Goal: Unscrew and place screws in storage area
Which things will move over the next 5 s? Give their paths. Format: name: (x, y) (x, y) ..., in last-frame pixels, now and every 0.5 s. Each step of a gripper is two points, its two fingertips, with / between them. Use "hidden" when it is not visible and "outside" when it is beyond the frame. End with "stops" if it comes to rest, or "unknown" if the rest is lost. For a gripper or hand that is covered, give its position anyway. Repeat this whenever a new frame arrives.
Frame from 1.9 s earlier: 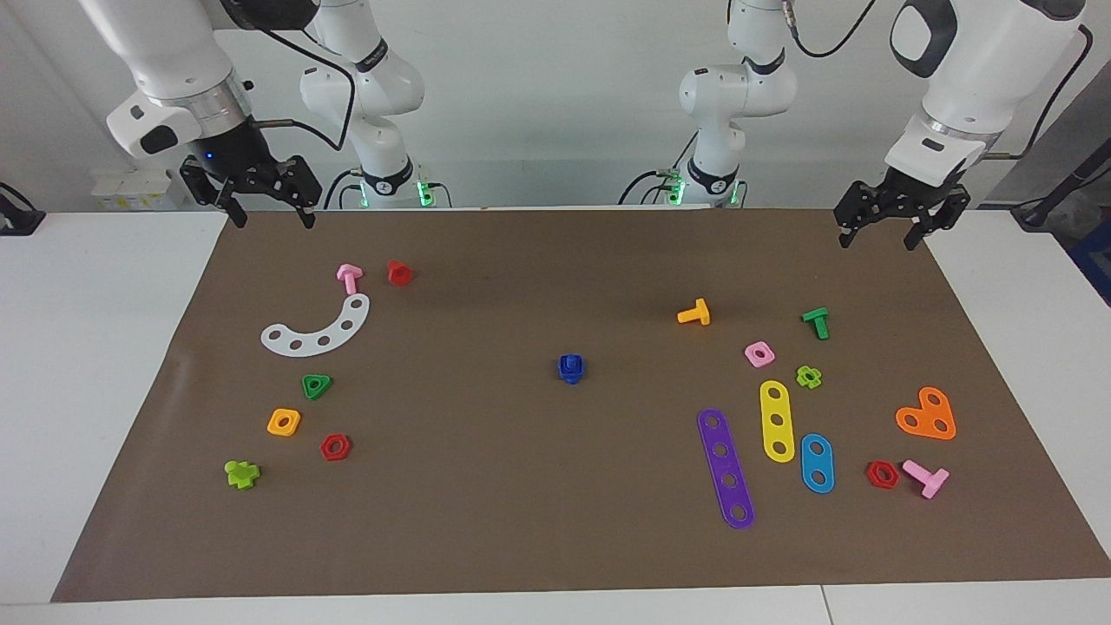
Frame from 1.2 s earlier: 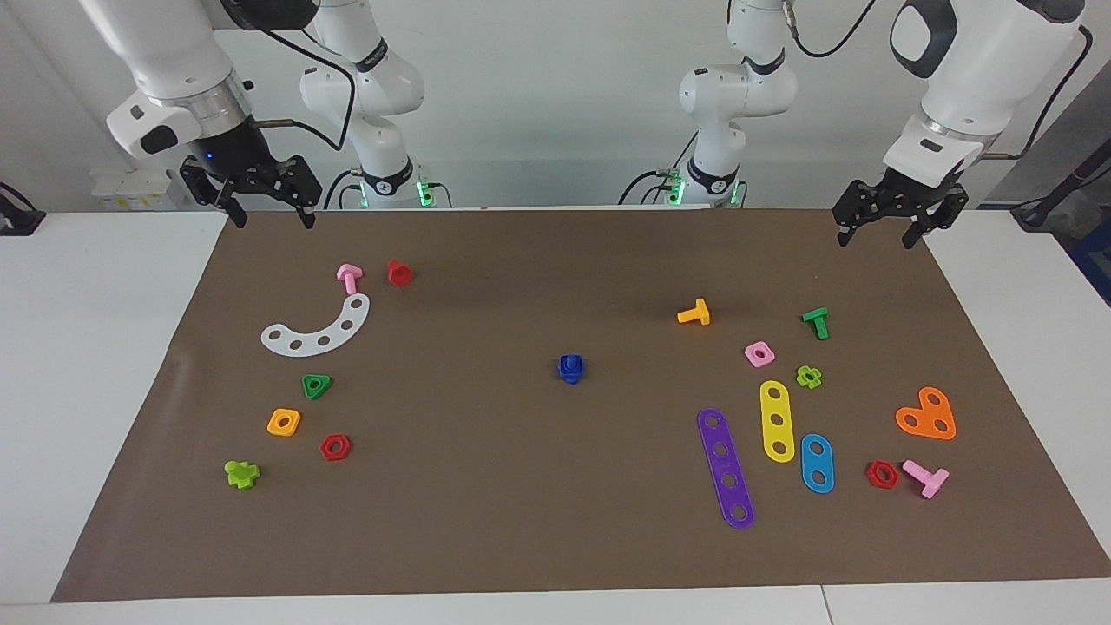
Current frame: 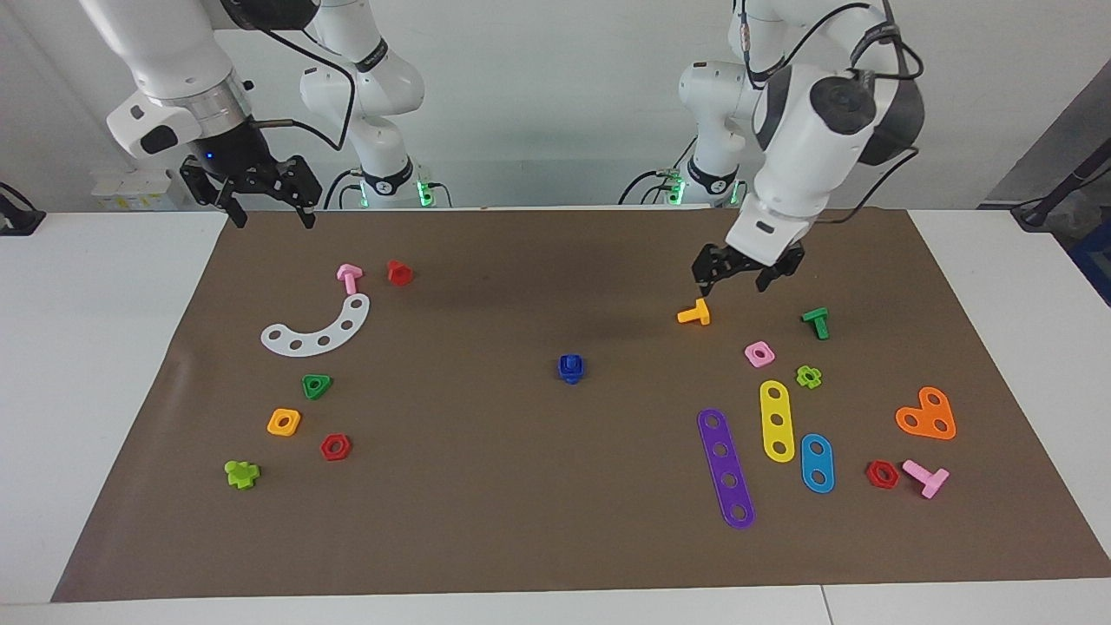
blue square nut: (571, 365) (571, 365) (571, 365) (571, 365) (571, 365) (571, 365) (572, 365) (574, 363) (584, 362) (646, 378) (704, 387)
robot's left gripper: (663, 317)/(713, 312) (574, 360)/(623, 358) (549, 365)/(595, 366) (549, 364)/(589, 365) (550, 363)/(585, 364) (554, 364)/(584, 365) (560, 365)/(583, 366) (562, 363)/(585, 365) (566, 355)/(591, 356) (631, 381)/(656, 380) (700, 384)/(724, 386)

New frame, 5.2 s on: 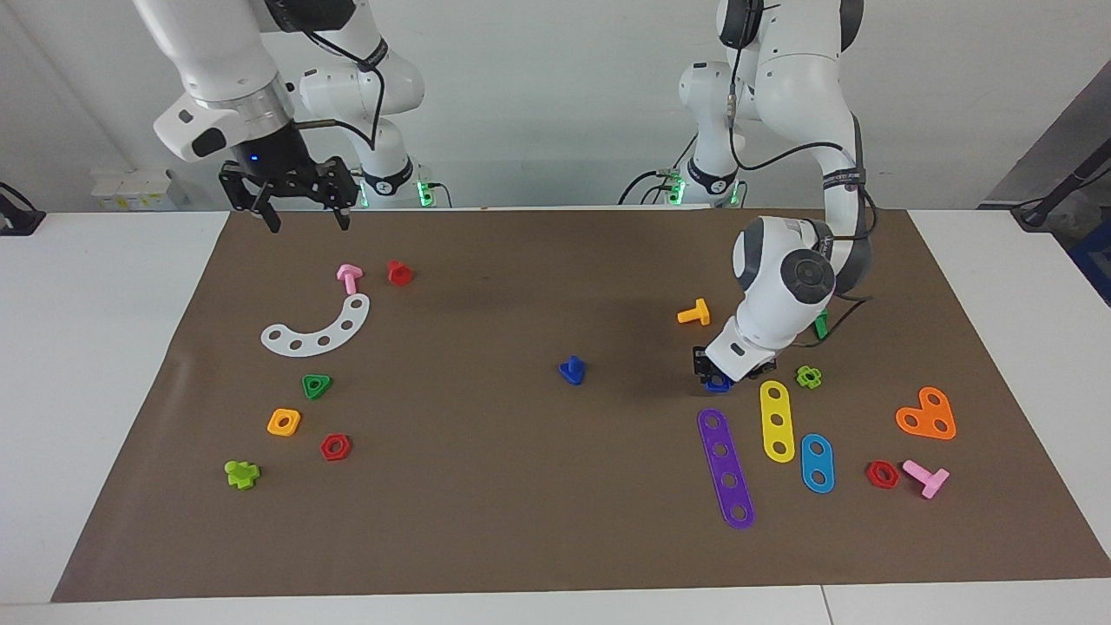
blue triangle-head screw: (573, 371) (573, 371) (573, 371) (573, 371) (573, 371) (573, 371) (572, 371) (554, 371) (505, 372) (411, 380) (341, 390)
robot's left gripper: (704, 377)/(728, 379) (701, 365)/(724, 367) (694, 363)/(741, 368) (772, 358)/(822, 363) (817, 310)/(870, 313) (852, 270)/(911, 270) (853, 258)/(913, 257) (857, 261)/(917, 259) (856, 263)/(915, 261) stops
robot's right gripper: (280, 229)/(344, 227) (424, 298)/(481, 296) (510, 344)/(563, 343) (554, 373)/(595, 370) (557, 372)/(588, 369) (554, 371)/(583, 369) (559, 371)/(579, 369) (566, 370)/(576, 369) (489, 368)/(500, 368) (328, 384)/(340, 384) (343, 386)/(353, 386)

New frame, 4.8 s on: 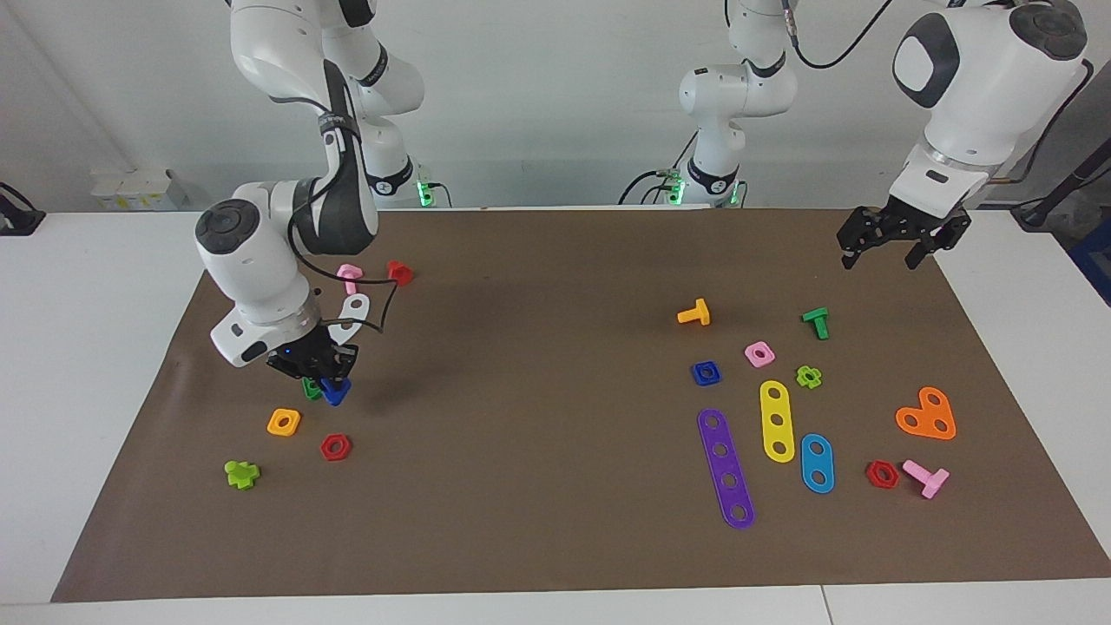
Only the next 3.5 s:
robot's right gripper: (334, 390)/(344, 390) (344, 384)/(354, 384) (301, 378)/(349, 379) (231, 262)/(289, 265) (200, 213)/(264, 220) (204, 215)/(267, 222) stops

